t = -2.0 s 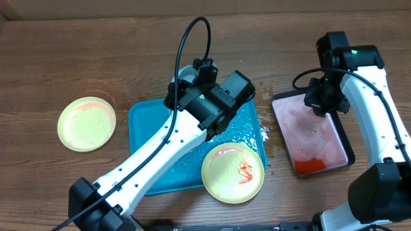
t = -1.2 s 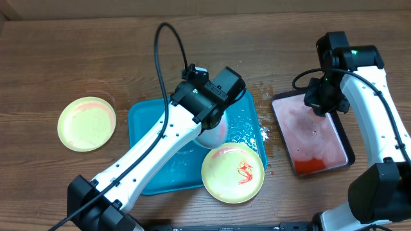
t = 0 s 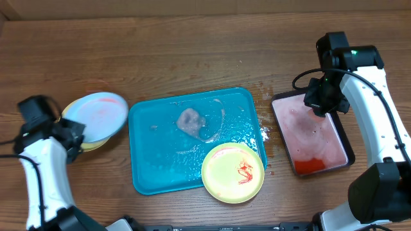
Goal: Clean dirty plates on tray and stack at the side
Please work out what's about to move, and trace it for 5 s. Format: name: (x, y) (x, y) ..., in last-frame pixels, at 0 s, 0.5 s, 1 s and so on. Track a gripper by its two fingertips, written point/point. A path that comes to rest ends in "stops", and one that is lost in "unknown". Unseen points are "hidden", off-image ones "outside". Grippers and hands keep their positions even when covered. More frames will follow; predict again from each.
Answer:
light blue plate: (95, 117) (82, 126) (84, 124) stops
robot's left gripper: (79, 140)/(79, 139) (66, 150)/(67, 149) (78, 128)/(82, 122) (166, 127)/(176, 125) (197, 145)/(213, 145) (196, 151)/(208, 152) (197, 139)/(208, 140) (198, 142)/(209, 146) (194, 133)/(218, 142) (195, 136)/(220, 145) (203, 140)/(222, 147)

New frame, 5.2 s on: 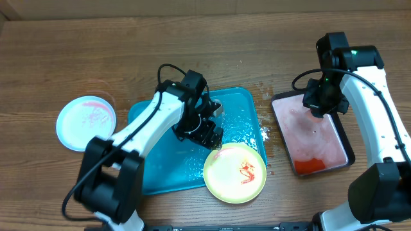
yellow plate with red smears: (234, 173) (234, 173) (234, 173) (235, 173) (230, 161) (219, 136) (217, 128) (216, 129) (215, 130) (215, 133) (214, 140)
pink sponge with dark scouring pad: (316, 113) (316, 113) (315, 114) (315, 114) (312, 111) (291, 102) (257, 94) (236, 107) (219, 127) (219, 126) (218, 137)
robot's left gripper: (199, 139)/(220, 148) (199, 145)/(220, 156) (203, 152)/(226, 160) (213, 159)/(221, 162) (210, 160)/(210, 160) (183, 128)/(183, 128) (190, 128)/(190, 128) (189, 130)/(189, 130) (188, 133)/(189, 133) (188, 134)/(189, 134) (189, 137)/(189, 137)
robot's right gripper: (317, 110)/(318, 110) (317, 111)/(317, 111) (316, 111)/(317, 111) (316, 111)/(317, 111) (316, 111)/(316, 111) (298, 101)/(298, 101) (253, 102)/(253, 102) (235, 112)/(236, 112) (213, 137)/(213, 137) (224, 124)/(224, 124) (229, 140)/(229, 140)

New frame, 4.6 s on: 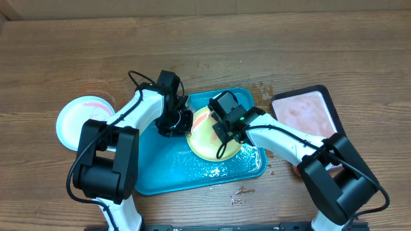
pink sponge with dark scouring pad: (221, 128) (217, 140) (207, 150) (214, 139) (221, 129) (223, 129) (224, 131) (232, 135) (218, 144) (212, 151) (232, 143)
robot's right gripper: (228, 127)/(228, 127) (225, 143)/(225, 143) (214, 143)/(214, 143) (220, 121)/(220, 121) (220, 125)/(220, 125) (208, 123)/(208, 123) (222, 131)/(222, 131) (241, 140)/(241, 140) (218, 143)/(218, 143) (211, 157)/(211, 157) (237, 147)/(238, 147)

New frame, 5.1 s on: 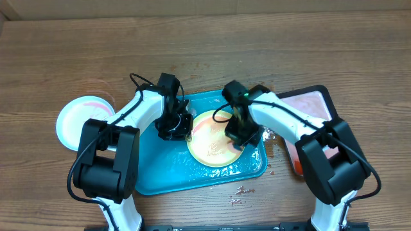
yellow plate with red smears: (216, 139) (215, 130) (215, 135) (215, 135) (216, 139) (216, 140) (216, 139) (209, 117) (190, 107) (178, 100) (175, 98)
pink sponge with dark scouring pad: (237, 141) (227, 114) (205, 128) (227, 119) (232, 130) (228, 135) (260, 117) (306, 114) (309, 125) (310, 132) (307, 136)
robot's left gripper: (189, 140)/(189, 140) (189, 139)/(189, 139) (188, 141)/(188, 141) (188, 141)/(188, 141) (189, 141)/(189, 141) (189, 141)/(189, 141) (190, 139)/(190, 139) (178, 118)/(179, 118) (153, 120)/(153, 120) (154, 94)/(154, 95) (155, 92)/(155, 92)
robot's right gripper: (240, 144)/(240, 144) (227, 118)/(227, 118) (205, 130)/(205, 130) (232, 123)/(232, 123) (232, 134)/(232, 134) (228, 138)/(228, 138) (265, 113)/(265, 113) (310, 111)/(312, 112) (315, 119)/(318, 121) (313, 128)/(316, 129) (312, 125)/(316, 127)

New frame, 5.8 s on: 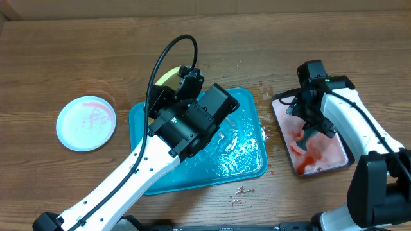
yellow plate with red smears: (171, 96) (170, 94) (170, 93) (169, 92) (177, 100) (180, 103) (185, 107) (203, 117) (191, 105) (138, 103) (72, 119)
robot's left gripper: (152, 89)/(152, 89) (151, 87)/(151, 87) (151, 86)/(151, 86) (150, 85)/(150, 85) (174, 97)/(174, 97) (152, 102)/(152, 102) (151, 99)/(151, 99) (155, 106)/(155, 106) (171, 107)/(171, 107) (98, 109)/(98, 109) (61, 147)/(61, 147)

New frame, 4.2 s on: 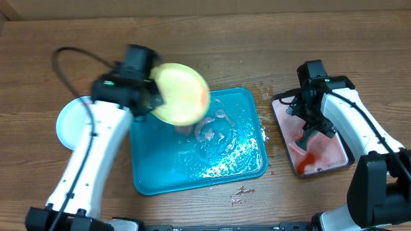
yellow plate with red smears: (178, 94) (112, 110) (79, 122) (85, 124) stops
robot's left gripper: (144, 102)/(144, 102) (79, 133)/(79, 133) (67, 149)/(67, 149) (75, 150)/(76, 146) (69, 160)/(78, 132) (67, 125)/(88, 102) (93, 112)/(125, 101) (114, 107)/(143, 102) (105, 78)/(138, 80) (91, 29)/(135, 49) (50, 56)/(113, 69)

